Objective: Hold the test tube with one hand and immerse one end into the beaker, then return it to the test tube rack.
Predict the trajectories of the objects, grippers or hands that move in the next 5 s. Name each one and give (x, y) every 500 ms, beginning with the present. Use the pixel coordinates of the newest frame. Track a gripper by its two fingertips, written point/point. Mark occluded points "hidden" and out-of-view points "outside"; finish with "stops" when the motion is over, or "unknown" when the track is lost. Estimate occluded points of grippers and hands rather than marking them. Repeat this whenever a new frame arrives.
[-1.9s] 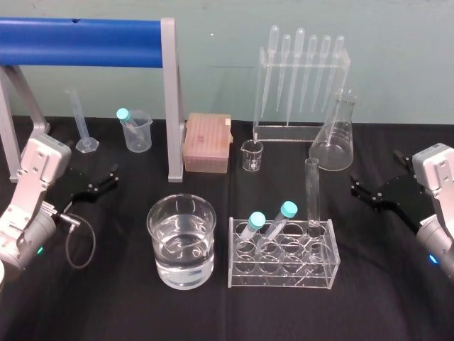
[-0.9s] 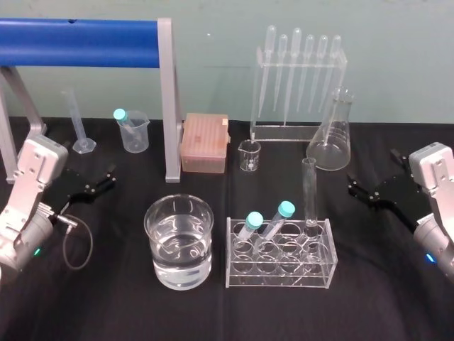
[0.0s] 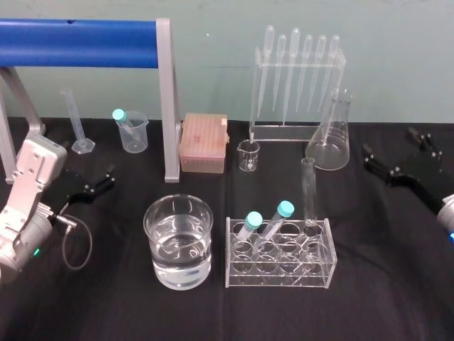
clear glass test tube: (311, 211) (311, 211) (311, 211) (311, 211) (311, 211) (311, 211) (311, 211) (312, 210) (313, 209) (319, 185) (326, 156)
robot's right gripper: (364, 145)/(405, 130) (343, 130)/(377, 104) (303, 168)/(329, 138) (290, 176)/(315, 148) (285, 184)/(309, 157) (285, 183)/(310, 157) (286, 182)/(309, 157) (291, 175)/(304, 162) (296, 173)/(302, 166) (296, 170)/(301, 164) (314, 128)/(320, 121)

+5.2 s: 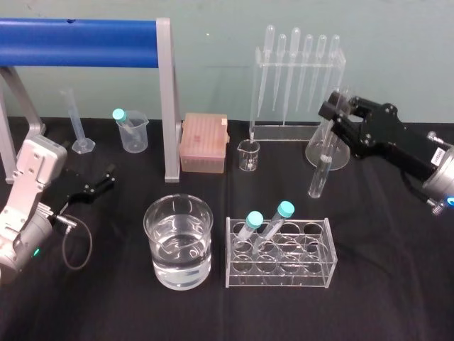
clear glass test tube: (328, 144) (321, 141) (314, 137) (311, 136) (311, 136) (290, 126) (240, 119) (184, 139) (182, 166) (176, 190) (178, 198)
robot's right gripper: (323, 103)/(329, 97) (301, 97)/(307, 90) (300, 98)/(306, 91) (300, 98)/(307, 91) (300, 97)/(307, 91) (290, 92)/(296, 84) (227, 71)/(230, 62) (166, 102)/(166, 90) (155, 134)/(155, 123) (146, 164)/(145, 154) (150, 180)/(150, 171)

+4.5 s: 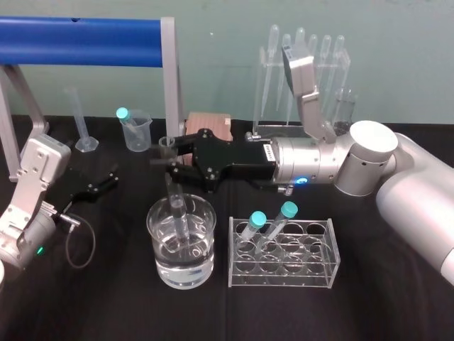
clear glass test tube: (176, 190) (178, 198) (181, 205) stops
robot's right gripper: (146, 164)/(145, 154) (150, 180)/(150, 171) stops

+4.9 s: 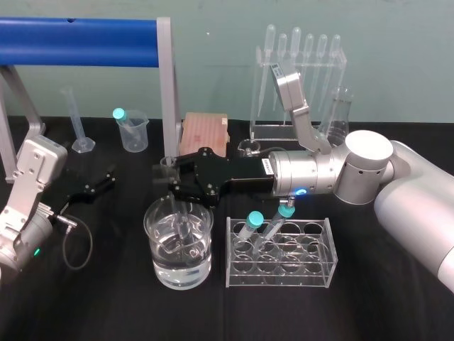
clear glass test tube: (179, 205) (179, 205) (179, 205) (179, 205) (179, 205) (179, 205) (179, 205) (179, 205) (179, 205) (178, 205) (187, 169)
robot's right gripper: (152, 183)/(152, 174) (152, 183)/(152, 174) (152, 183)/(152, 174) (152, 183)/(152, 174) (152, 183)/(152, 174) (152, 183)/(152, 174) (152, 183)/(152, 174) (152, 183)/(152, 174) (152, 183)/(152, 174) (152, 183)/(152, 174) (158, 147)/(157, 136)

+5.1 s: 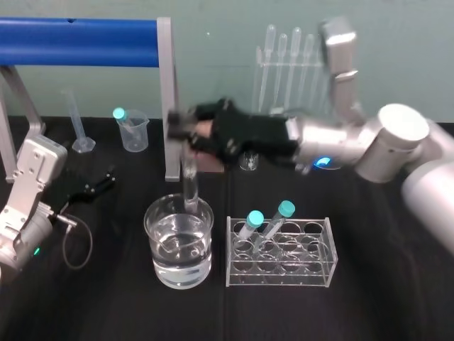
clear glass test tube: (189, 161) (268, 88) (292, 120) (317, 151) (329, 174) (322, 186) (315, 197) (311, 204) (311, 204) (311, 211) (313, 211)
robot's right gripper: (169, 126)/(169, 115) (257, 53)/(262, 43) (312, 93)/(318, 85) (326, 121)/(332, 113) (311, 137)/(317, 129) (302, 152)/(307, 144) (292, 163)/(297, 156) (293, 168)/(298, 161) (293, 168)/(298, 161) (288, 173)/(300, 155) (285, 178)/(304, 151)

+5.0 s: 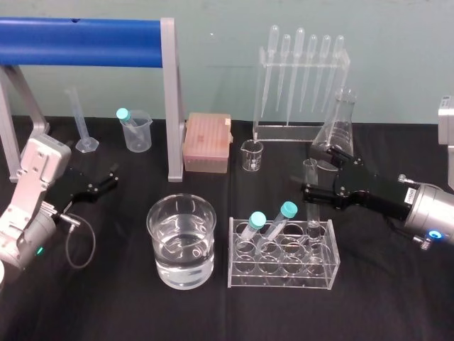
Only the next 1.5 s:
robot's right gripper: (285, 178)/(304, 151) (321, 111)/(353, 85) (339, 154)/(371, 140) (331, 166)/(362, 152)

